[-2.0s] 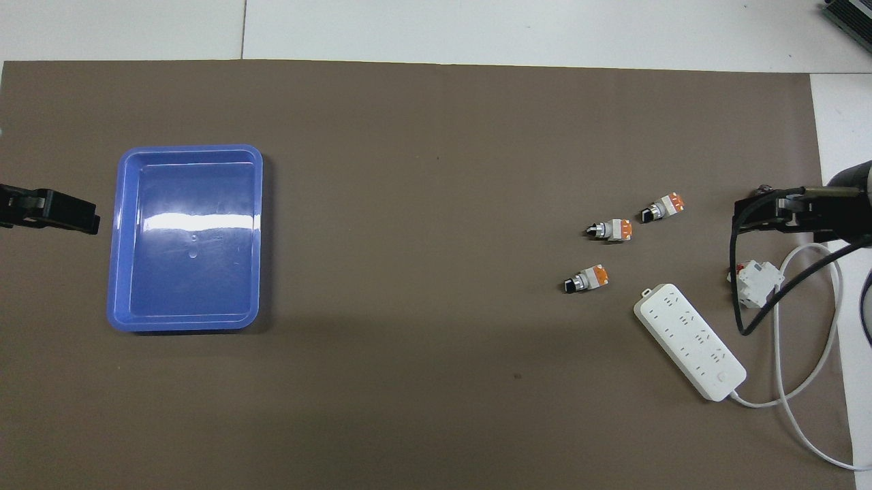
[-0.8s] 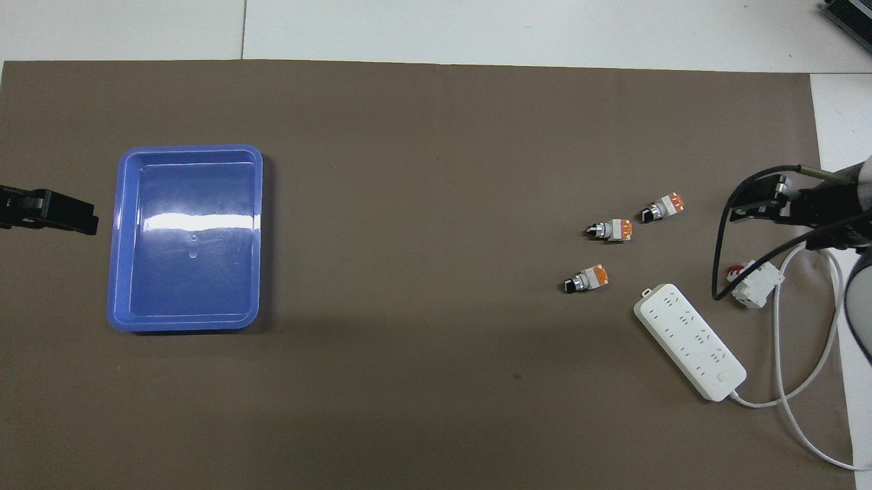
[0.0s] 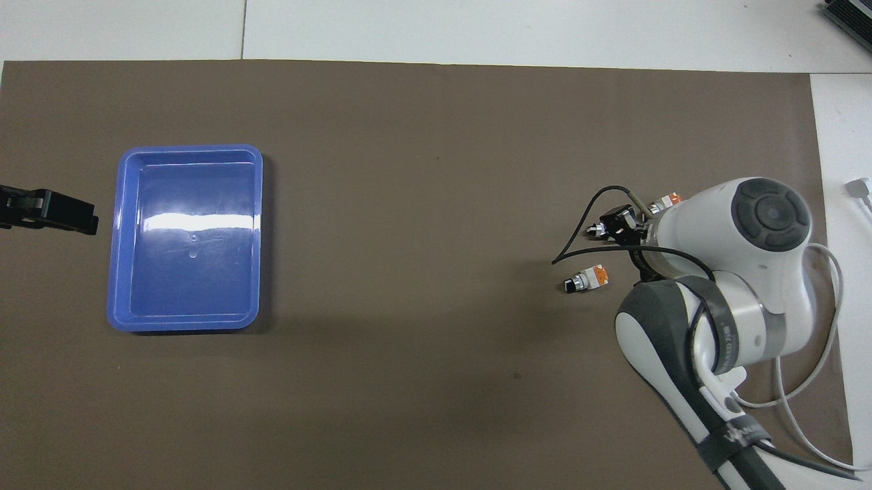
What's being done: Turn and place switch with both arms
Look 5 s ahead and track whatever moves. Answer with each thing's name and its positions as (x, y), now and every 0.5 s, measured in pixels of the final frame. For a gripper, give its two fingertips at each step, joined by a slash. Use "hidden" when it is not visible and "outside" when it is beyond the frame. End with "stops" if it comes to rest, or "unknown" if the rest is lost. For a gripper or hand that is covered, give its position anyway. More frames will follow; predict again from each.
white and orange rotary switch: (587, 279) (587, 279) (587, 279) (587, 280) (580, 276) (519, 244) (413, 262) (358, 277) (347, 280) stops
robot's left gripper: (88, 224)/(8, 219) (88, 224)/(8, 219) (88, 224)/(8, 219) (88, 224)/(8, 219) (88, 225)/(8, 219) (88, 225)/(8, 220) (96, 228)/(18, 223) (126, 228)/(52, 221) (201, 230)/(143, 225) (284, 249)/(234, 241) (320, 263)/(286, 256)
robot's right gripper: (635, 281)/(605, 236) (607, 294)/(587, 249) (601, 301)/(583, 257) (599, 295)/(585, 261) (587, 283)/(579, 263) (532, 256)/(526, 231) (417, 278)/(413, 248) (357, 297)/(354, 265) stops

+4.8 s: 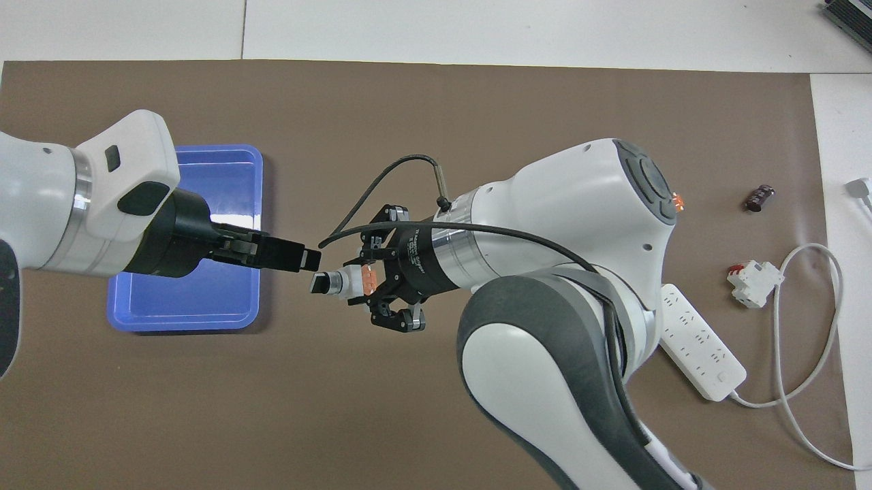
white and orange rotary switch: (347, 280) (347, 280) (347, 280) (347, 280) (347, 282) (348, 284) (354, 282) (357, 281) (357, 280) (359, 281) (328, 293)
robot's left gripper: (313, 259)/(276, 252) (326, 276)/(299, 270) (327, 285)/(305, 280) (319, 286)/(314, 285) (321, 286)/(316, 287) (325, 286)/(320, 290) (331, 282)/(328, 289) (335, 276)/(333, 283) (335, 275)/(333, 283) (344, 280)/(342, 287) (320, 286)/(318, 293)
robot's right gripper: (354, 300)/(350, 268) (354, 300)/(350, 268) (354, 300)/(350, 268) (354, 300)/(351, 269) (355, 301)/(351, 269) (355, 303)/(351, 272) (358, 303)/(353, 271) (360, 300)/(356, 268) (360, 300)/(356, 268) (356, 321)/(347, 265) (371, 334)/(357, 262)

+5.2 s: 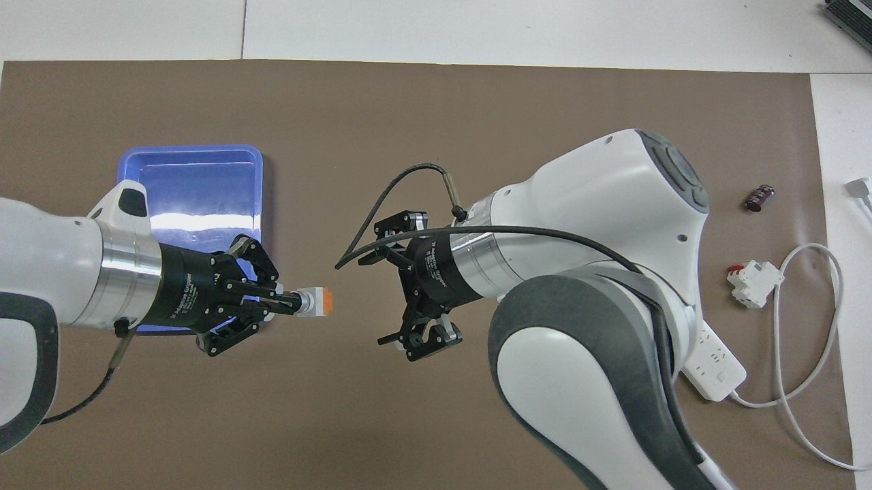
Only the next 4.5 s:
white and orange rotary switch: (307, 301) (231, 296) (226, 281) stops
robot's left gripper: (293, 297)/(290, 304) (213, 297)/(210, 302) (213, 271)/(209, 275) (217, 277)/(205, 285) (204, 233)/(161, 252) (155, 205)/(104, 210) (104, 175)/(27, 174) (95, 175)/(17, 168) (98, 220)/(22, 213) (84, 232)/(6, 225)
robot's right gripper: (383, 336)/(365, 265) (477, 284)/(441, 224) (616, 222)/(561, 184) (722, 192)/(657, 172) (822, 221)/(747, 207) (841, 241)/(762, 228) (843, 248)/(764, 234) stops

